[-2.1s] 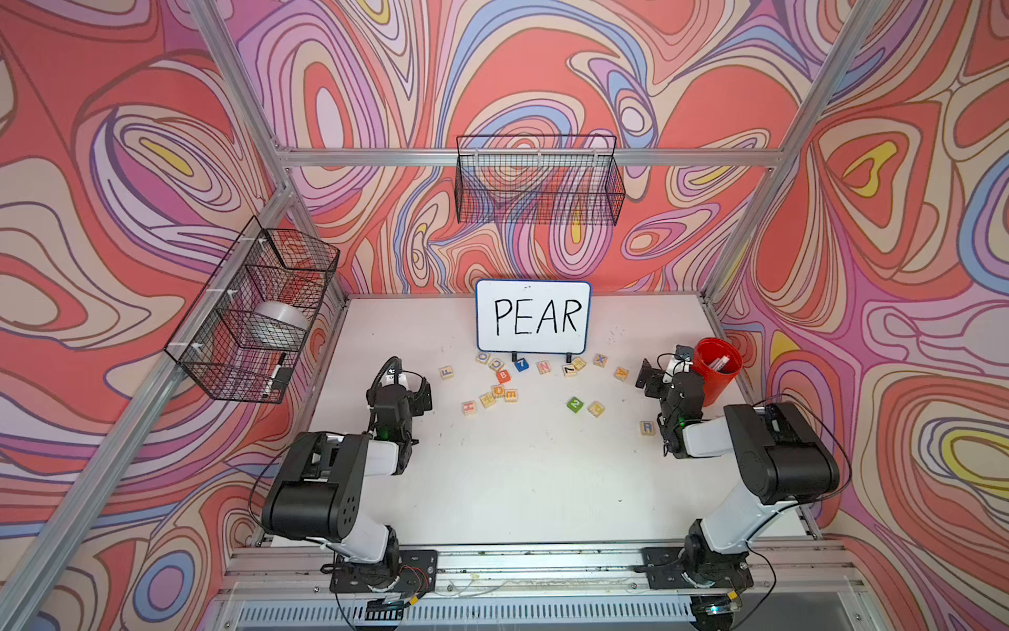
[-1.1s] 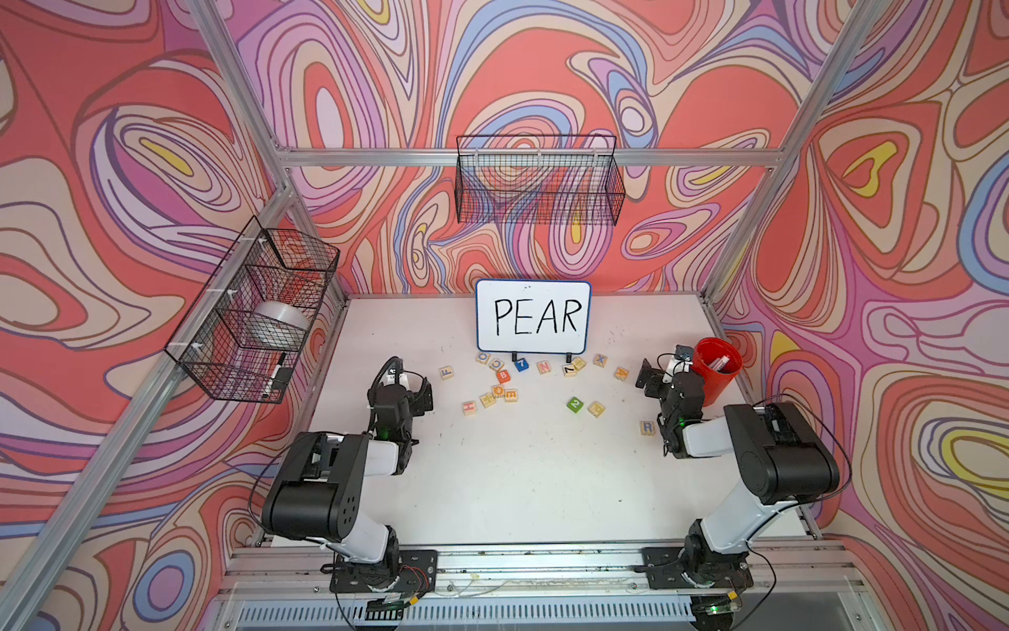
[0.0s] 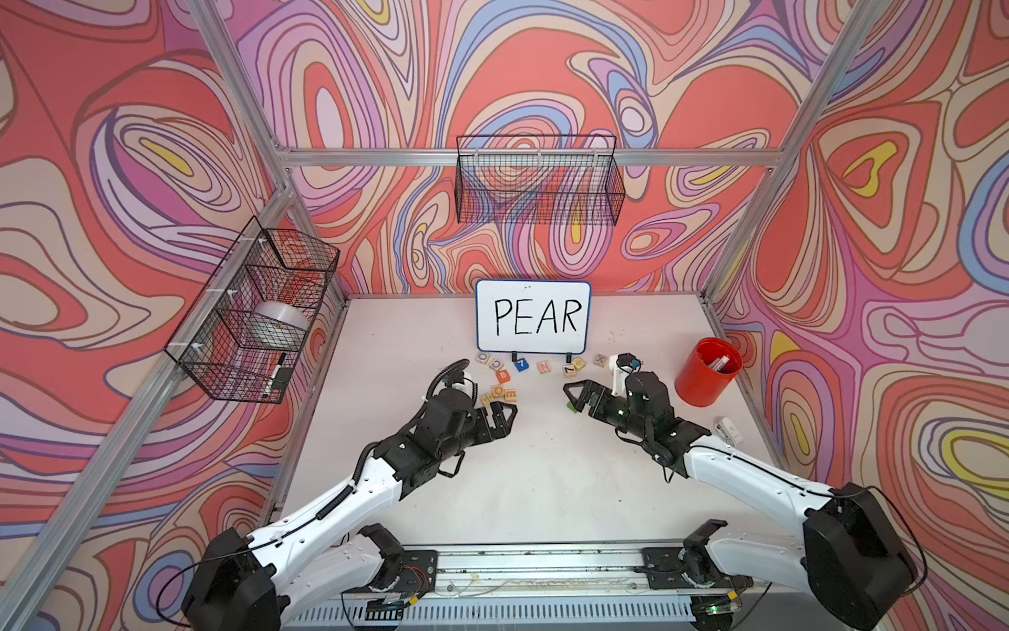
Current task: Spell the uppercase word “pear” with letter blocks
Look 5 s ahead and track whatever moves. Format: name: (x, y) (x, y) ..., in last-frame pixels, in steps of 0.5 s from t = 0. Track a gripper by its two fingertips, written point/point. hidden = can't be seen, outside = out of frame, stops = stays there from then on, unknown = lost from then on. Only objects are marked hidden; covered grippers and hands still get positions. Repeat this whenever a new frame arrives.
robot's left gripper: (479, 418)/(512, 410) (489, 436)/(522, 423) (466, 421)/(503, 411) (450, 414)/(492, 410) (466, 411)/(507, 417) (499, 416)/(536, 429) (507, 418)/(543, 430) (491, 409)/(530, 420) (440, 439)/(482, 440) (391, 472)/(433, 456) (392, 475)/(434, 458)
robot's right gripper: (565, 387)/(590, 397) (562, 396)/(584, 413) (582, 393)/(610, 411) (590, 404)/(618, 421) (594, 405)/(615, 418) (593, 409)/(607, 419) (596, 411)/(606, 416) (583, 394)/(594, 395) (527, 416)/(535, 410) (497, 449)/(503, 440) (488, 455)/(493, 446)

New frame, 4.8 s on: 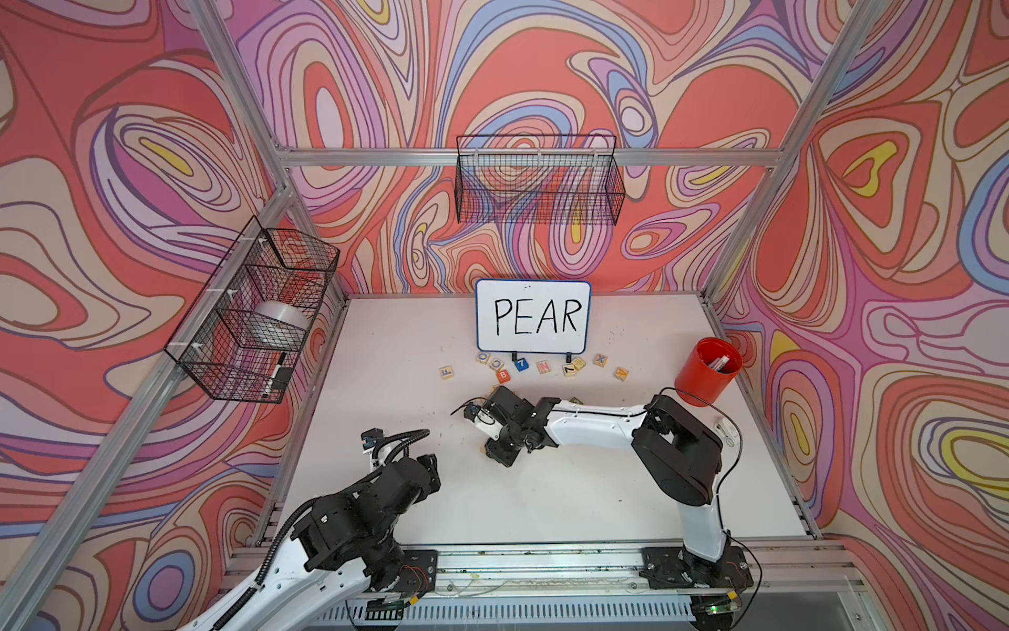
robot's left gripper: (390, 476)/(432, 460) (394, 473)/(435, 458) (394, 473)/(435, 457) (413, 465)/(454, 457) (420, 462)/(461, 458) (424, 448)/(466, 447) (450, 419)/(492, 423) (457, 401)/(498, 402) (451, 403)/(490, 398) stops
robot's right gripper: (489, 454)/(494, 445) (486, 459)/(491, 449) (485, 467)/(490, 454) (486, 464)/(491, 449) (494, 465)/(501, 448) (502, 434)/(517, 417) (547, 389)/(572, 387) (533, 390)/(557, 392) (510, 398)/(535, 399) (501, 394)/(521, 393) (508, 397)/(520, 396)

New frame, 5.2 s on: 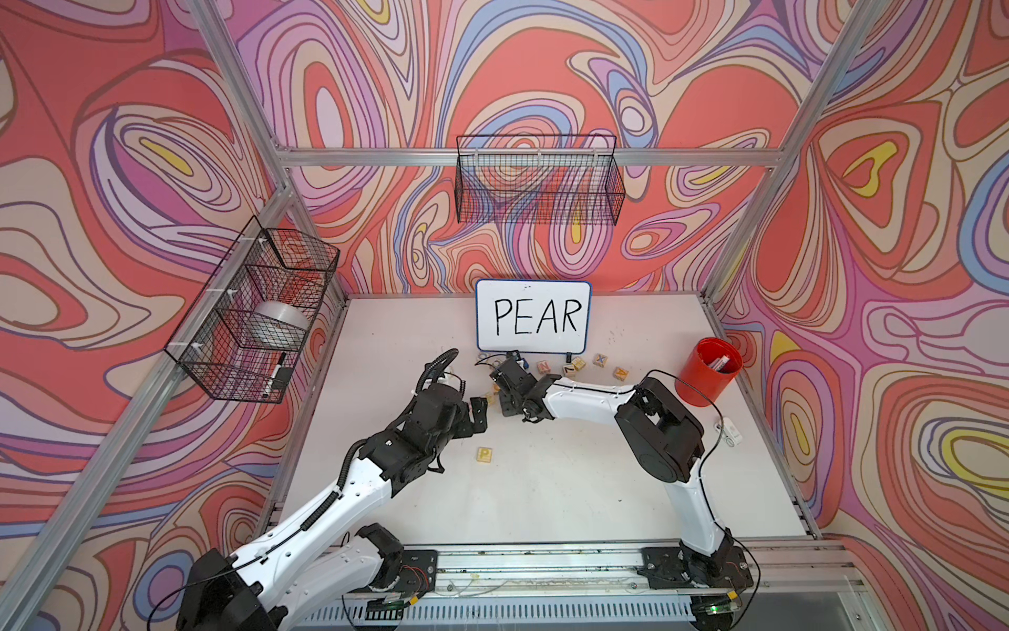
robot's left gripper: (442, 408)/(483, 403) (434, 432)/(473, 425) (433, 445)/(472, 438) (432, 446)/(471, 438) (426, 450)/(465, 440) (424, 452)/(463, 442) (424, 452)/(463, 443) (427, 442)/(466, 436) (458, 428)/(495, 424) (508, 406)/(545, 410) (510, 402)/(548, 408)
robot's right gripper: (510, 399)/(520, 396) (516, 428)/(524, 420) (511, 462)/(515, 452) (501, 469)/(505, 459) (496, 466)/(499, 455) (493, 466)/(497, 451) (496, 469)/(504, 446) (511, 428)/(531, 411) (570, 406)/(597, 408) (617, 401)/(646, 412) (616, 381)/(641, 393)

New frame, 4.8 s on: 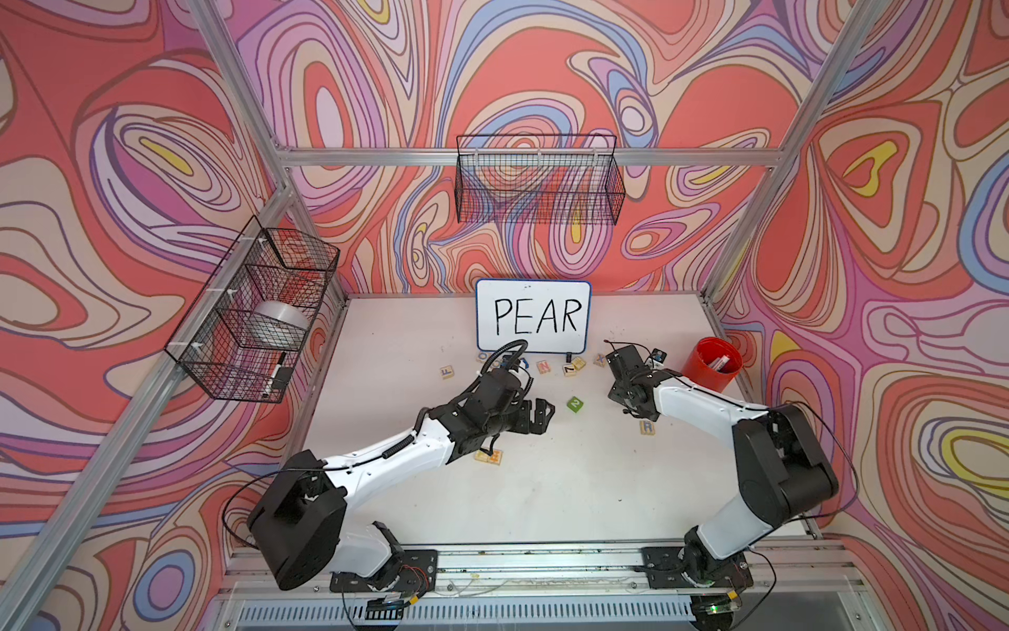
robot's left gripper: (514, 405)/(551, 410) (505, 399)/(544, 405) (503, 397)/(542, 402) (496, 398)/(535, 403) (470, 411)/(510, 414) (429, 445)/(469, 441) (414, 460)/(455, 452) stops
robot's right gripper: (623, 391)/(649, 404) (613, 376)/(637, 387) (612, 370)/(630, 378) (617, 376)/(627, 380) (590, 377)/(601, 376) (532, 422)/(541, 416) (515, 469)/(520, 459) (505, 470)/(509, 459) (501, 467)/(504, 456) (499, 469)/(504, 452) (507, 444)/(521, 423)

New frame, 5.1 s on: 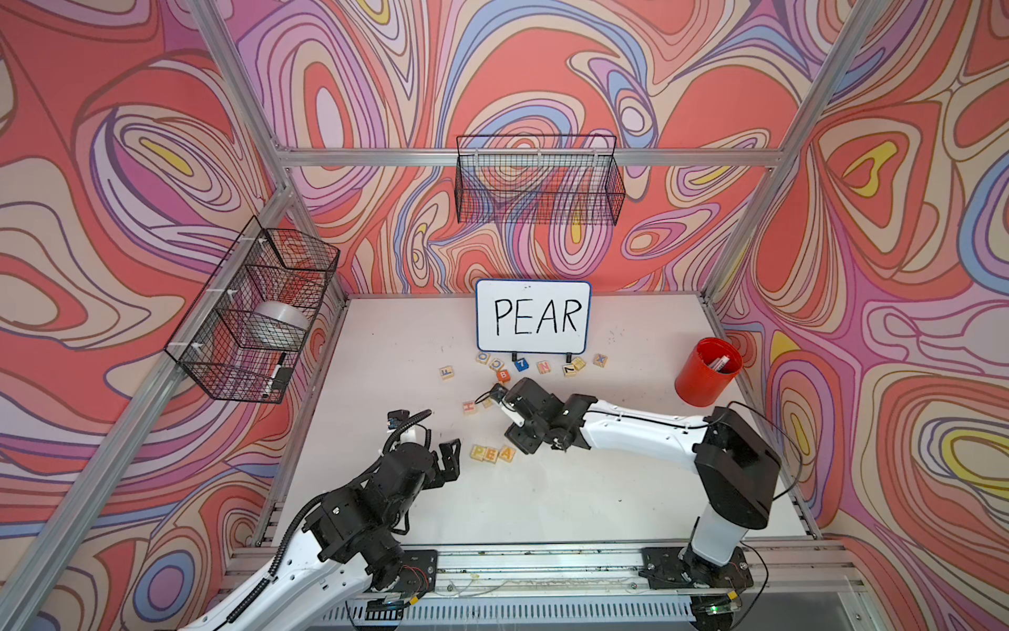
wooden letter R block: hidden (646, 428) (646, 428) (646, 428) (646, 428) (640, 430) (618, 433) hidden hidden hidden hidden
robot's left gripper: (415, 451)/(456, 444) (463, 426)/(503, 426) (494, 416)/(532, 419) (492, 414)/(530, 417) (488, 414)/(527, 417) (488, 414)/(526, 417) (484, 416)/(523, 419) (458, 425)/(498, 425) (433, 439)/(474, 436) (427, 443)/(469, 440) (425, 444)/(466, 440)
robot's right gripper: (512, 435)/(527, 414) (581, 392)/(606, 389) (632, 408)/(655, 413) (632, 415)/(656, 422) (633, 418)/(650, 423) (632, 422)/(646, 427) (616, 428)/(627, 431) (556, 429)/(567, 430) (524, 449)/(534, 450) (517, 453)/(529, 453) (512, 448)/(531, 448)

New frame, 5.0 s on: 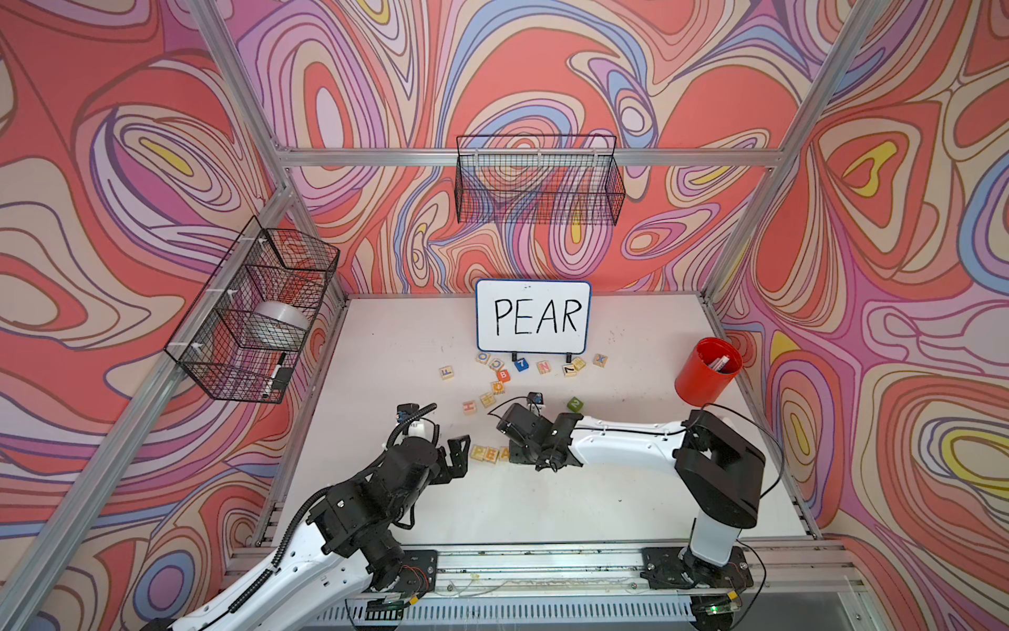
robot's right gripper: (512, 448)/(531, 448) (500, 431)/(523, 428) (505, 437)/(527, 431) (507, 443)/(528, 437) (507, 443)/(528, 437) (507, 444)/(528, 438) (513, 433)/(537, 427) (552, 432)/(579, 428) (538, 442)/(569, 436) (532, 447)/(564, 439) (528, 453)/(559, 445)

